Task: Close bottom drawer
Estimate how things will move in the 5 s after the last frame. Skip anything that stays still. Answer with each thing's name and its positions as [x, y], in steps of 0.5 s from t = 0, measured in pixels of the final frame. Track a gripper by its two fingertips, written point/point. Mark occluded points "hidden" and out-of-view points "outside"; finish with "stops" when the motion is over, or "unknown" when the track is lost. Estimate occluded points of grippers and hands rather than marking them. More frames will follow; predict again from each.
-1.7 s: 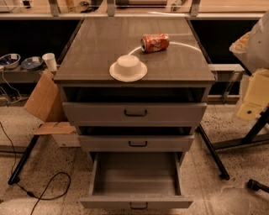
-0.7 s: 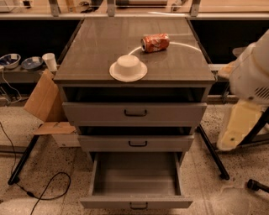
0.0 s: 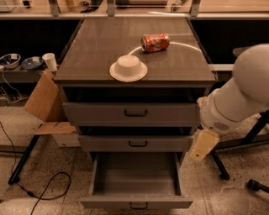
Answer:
white robot gripper with yellow fingers: [193, 159]/[198, 101] [174, 166]/[179, 117] [166, 176]/[172, 132] [163, 186]/[170, 147] [162, 190]/[168, 153] [161, 192]/[169, 158] [163, 198]/[171, 167] [162, 209]/[174, 184] [163, 209]/[173, 192] [165, 207]/[174, 198] [167, 207]/[176, 199]

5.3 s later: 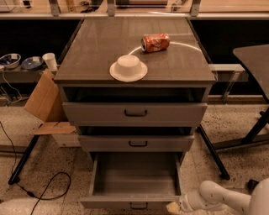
gray drawer with black handle: [137, 181] [137, 180] [137, 179] [137, 178] [137, 176] [137, 174] [137, 172] [137, 169] [137, 168] [137, 166] [136, 164]
white robot gripper with yellow fingers: [167, 207]/[176, 199] [167, 206]/[176, 198] [167, 205]/[176, 197] [167, 203]/[175, 195] [166, 201]/[175, 193] [167, 197]/[175, 190] [167, 194]/[175, 188] [167, 192]/[175, 185] [168, 189]/[176, 183] [168, 185]/[176, 180] [167, 181]/[176, 175]

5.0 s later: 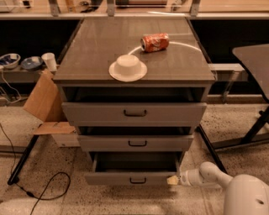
gray drawer with black handle: [136, 164] [136, 162] [137, 160] [137, 158] [137, 157] [137, 156] stops
white robot gripper with yellow fingers: [167, 181]/[176, 175] [167, 177]/[175, 172] [166, 174]/[174, 169] [164, 172]/[173, 167] [163, 170]/[171, 165] [162, 168]/[171, 163] [161, 165]/[169, 161] [161, 165]/[169, 160] [161, 164]/[169, 160] [162, 165]/[171, 161] [163, 168]/[172, 164]

